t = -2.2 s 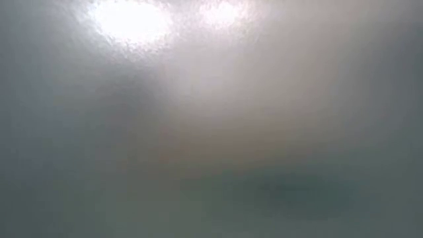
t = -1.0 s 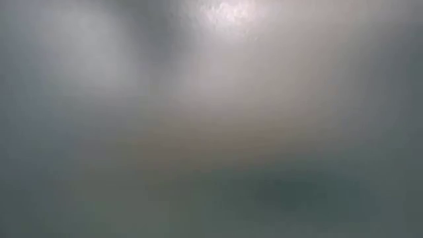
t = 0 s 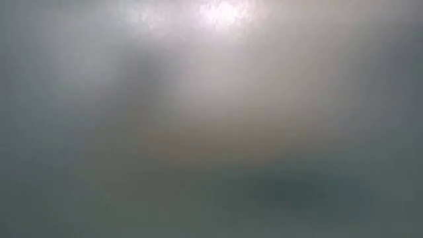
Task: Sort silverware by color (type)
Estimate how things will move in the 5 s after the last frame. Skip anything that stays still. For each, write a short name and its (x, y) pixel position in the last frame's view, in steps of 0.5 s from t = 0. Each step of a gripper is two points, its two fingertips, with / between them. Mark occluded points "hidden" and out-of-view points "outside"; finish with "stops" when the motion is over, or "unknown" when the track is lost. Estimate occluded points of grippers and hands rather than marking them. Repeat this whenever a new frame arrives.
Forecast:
robot's left gripper: (129, 123)/(132, 126) (131, 135)/(135, 138) (131, 148)/(132, 150) (136, 123)/(137, 123) (167, 65)/(169, 64) (203, 4)/outside (223, 26)/(222, 14) (203, 43)/(200, 36) (159, 64)/(158, 63) (87, 92)/(90, 93) (77, 132)/(82, 133)

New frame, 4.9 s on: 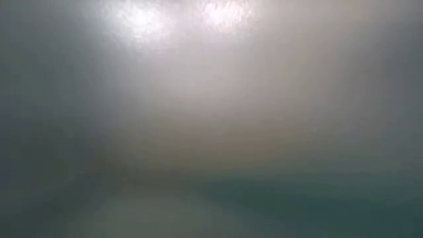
robot's left gripper: (77, 130)/(82, 131) (69, 145)/(73, 145) (87, 134)/(91, 134) (82, 145)/(86, 146) (88, 144)/(89, 144) (125, 105)/(126, 105) (187, 95)/(188, 95) (209, 102)/(212, 101) (174, 103)/(177, 103) (114, 123)/(116, 124) (70, 136)/(71, 136)

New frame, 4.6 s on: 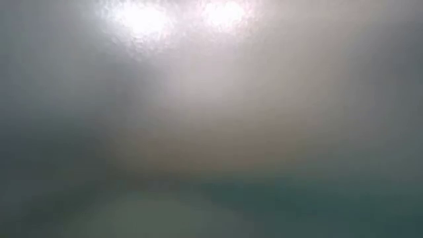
robot's left gripper: (104, 123)/(106, 124) (77, 137)/(79, 136) (73, 147)/(75, 147) (76, 151)/(77, 151) (102, 124)/(102, 124) (155, 91)/(155, 91) (188, 105)/(189, 105) (163, 107)/(166, 105) (97, 129)/(101, 126) (83, 142)/(78, 142) (76, 158)/(71, 160)

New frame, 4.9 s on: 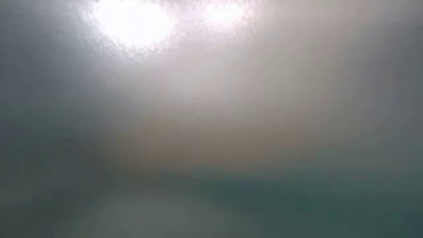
robot's left gripper: (78, 154)/(72, 156) (80, 153)/(81, 153) (107, 128)/(108, 127) (118, 105)/(120, 104) (154, 67)/(155, 66) (195, 19)/(195, 16) outside outside outside outside outside

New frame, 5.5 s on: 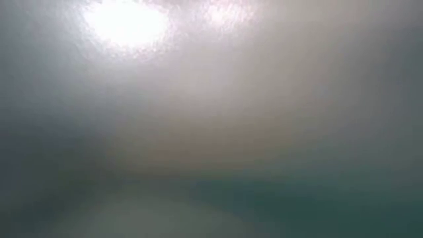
robot's left gripper: outside outside (89, 45)/(89, 44) (204, 57)/(204, 57) (225, 72)/(226, 71) (159, 99)/(162, 98) (84, 134)/(90, 133) (76, 147)/(82, 148) (81, 148)/(81, 148) (138, 93)/(138, 93) (195, 93)/(195, 93)

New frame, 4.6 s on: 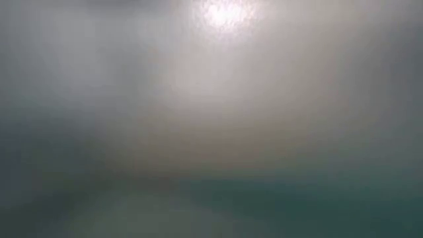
robot's left gripper: (148, 91)/(148, 91) (196, 98)/(196, 98) (198, 96)/(203, 93) (106, 93)/(105, 85) outside outside outside (14, 139)/outside (10, 150)/outside (3, 168)/outside (4, 129)/outside

